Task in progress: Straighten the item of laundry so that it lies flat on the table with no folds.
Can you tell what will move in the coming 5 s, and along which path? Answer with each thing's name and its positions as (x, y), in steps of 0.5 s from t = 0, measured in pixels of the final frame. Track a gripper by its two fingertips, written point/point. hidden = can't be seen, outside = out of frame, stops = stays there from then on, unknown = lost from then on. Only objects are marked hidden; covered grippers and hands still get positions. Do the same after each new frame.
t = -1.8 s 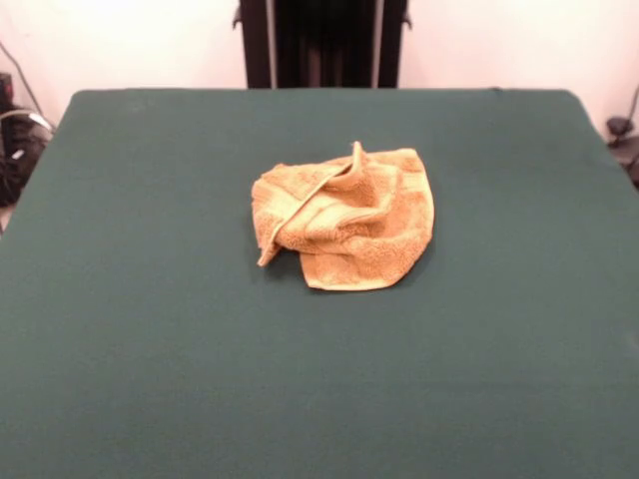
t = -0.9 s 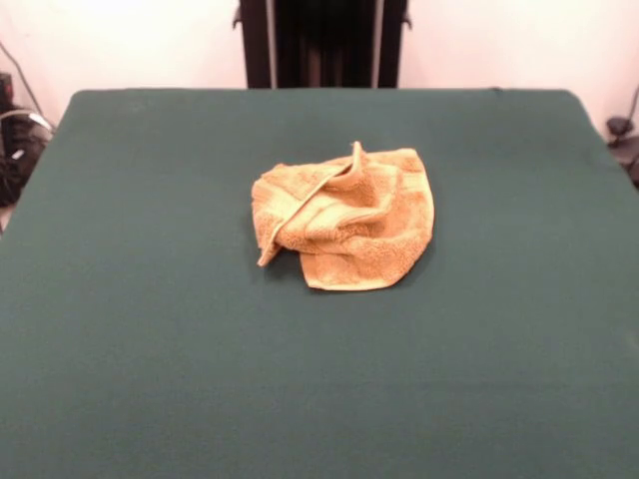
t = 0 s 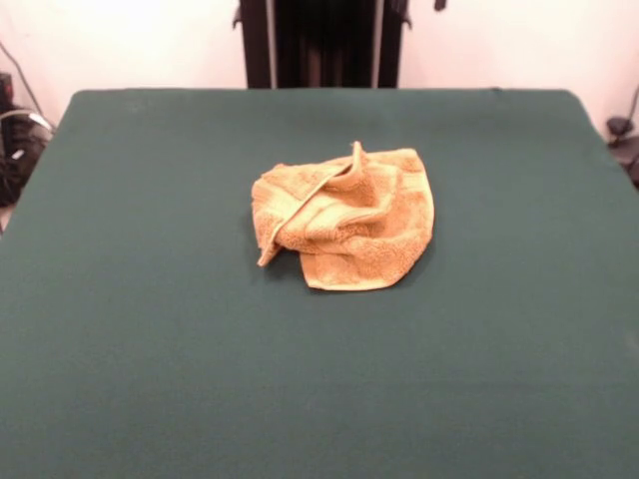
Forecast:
gripper: (437, 6)/(406, 7) outside outside outside outside outside (445, 0)/(408, 1) (444, 45)/(406, 46) (443, 100)/(405, 100) (431, 142)/(392, 143) (415, 163)/(374, 163)

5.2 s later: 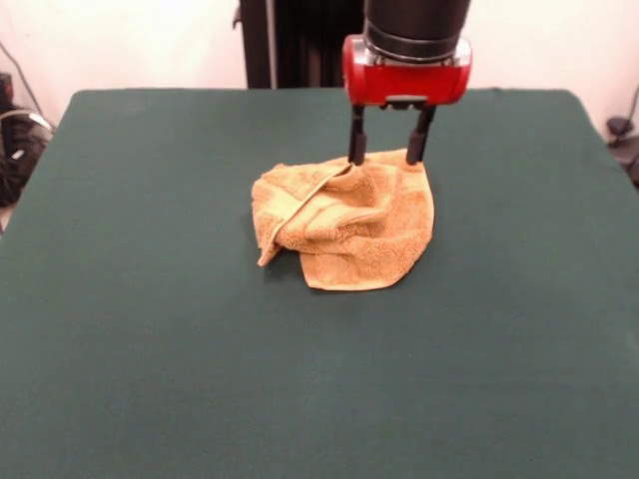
orange towel: (347, 217) (347, 217) (347, 217) (347, 217) (347, 218) (346, 220) (345, 220) (338, 219) (323, 216) (308, 215) (309, 215)
gripper: (410, 167)/(369, 167) (406, 178)/(363, 178) (403, 199)/(362, 199) (401, 206)/(362, 207) (397, 230)/(360, 231) (395, 253)/(358, 254) (393, 253)/(356, 253) (376, 248)/(338, 248) (293, 238)/(254, 235) (268, 236)/(230, 232) (268, 235)/(230, 231)

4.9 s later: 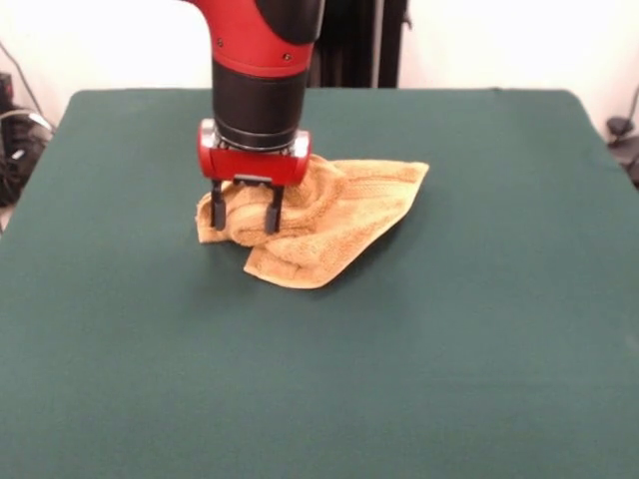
gripper: (268, 236)/(230, 232) (281, 230)/(242, 229) (325, 227)/(288, 230) (351, 225)/(316, 231) (342, 220)/(307, 227) (338, 210)/(304, 217) (333, 209)/(299, 215) (329, 214)/(294, 221) (323, 209)/(288, 215) (323, 207)/(288, 214) (332, 199)/(297, 206)

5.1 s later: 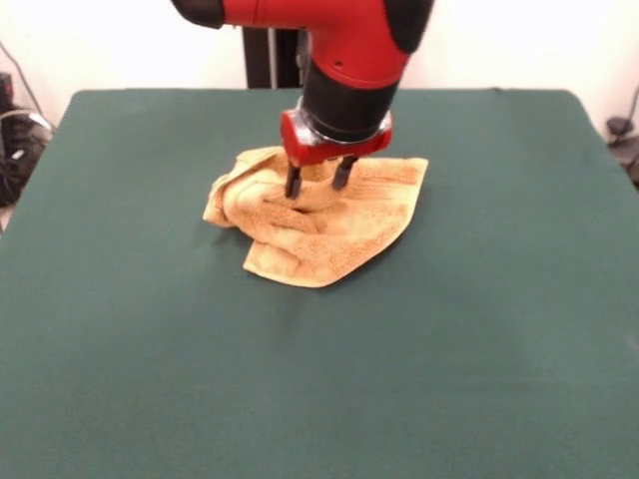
orange towel: (313, 211) (314, 201) (310, 196) (306, 192) (302, 191) (280, 183) (267, 180) stops
gripper: (337, 190)/(303, 197) (339, 148)/(307, 154) (323, 148)/(293, 154) (310, 153)/(282, 160) (305, 153)/(277, 161) (281, 139)/(253, 146) (215, 97)/(185, 100) (189, 83)/(158, 85) (194, 82)/(163, 84) (262, 71)/(231, 74) (310, 112)/(277, 116)

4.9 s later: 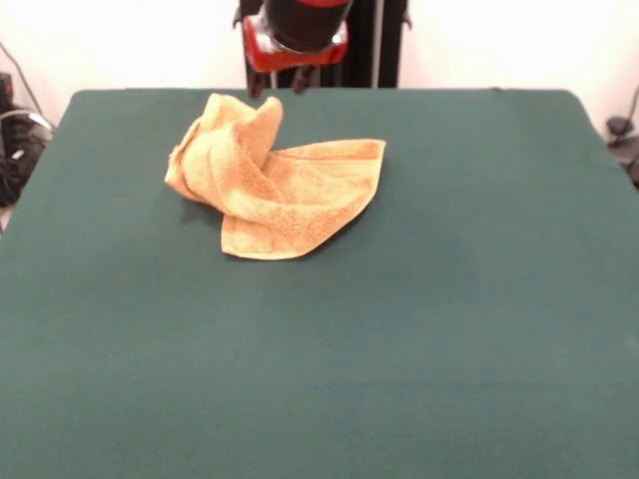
orange towel: (268, 180) (268, 180) (268, 180) (268, 180) (268, 179) (269, 179) (250, 171) (210, 166) (195, 165) stops
gripper: (302, 102)/(270, 107) (324, 131)/(290, 135) (328, 146)/(293, 150) (329, 175)/(296, 180) (342, 184)/(311, 191) (339, 183)/(308, 189) (301, 166)/(270, 170) (252, 161)/(221, 164) (236, 162)/(204, 164) (237, 169)/(205, 171) (238, 170)/(207, 171)

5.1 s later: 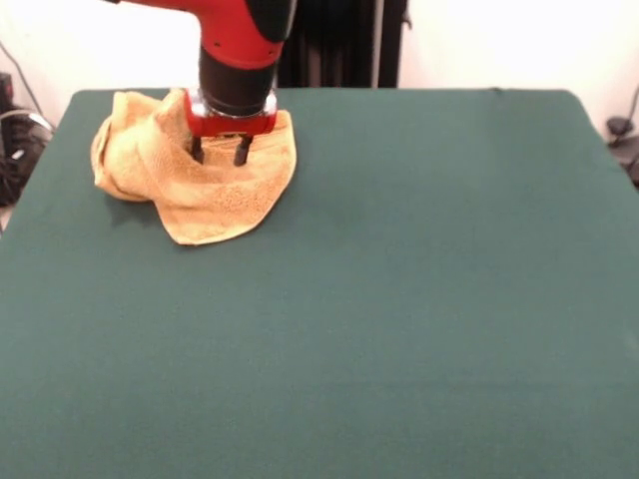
orange towel: (195, 164) (195, 164) (197, 164) (197, 164) (198, 164) (215, 170) (267, 184) (295, 192) (309, 196) (323, 199) (349, 203)
gripper: (239, 170)/(208, 171) (238, 170)/(208, 171) (233, 170)/(233, 170) (234, 170)/(234, 170) (236, 171)/(236, 171) (265, 181)/(265, 181) (316, 191)/(316, 191) (339, 195)/(339, 195) (348, 197)/(348, 197) (366, 200)/(366, 200) (390, 201)/(390, 201)

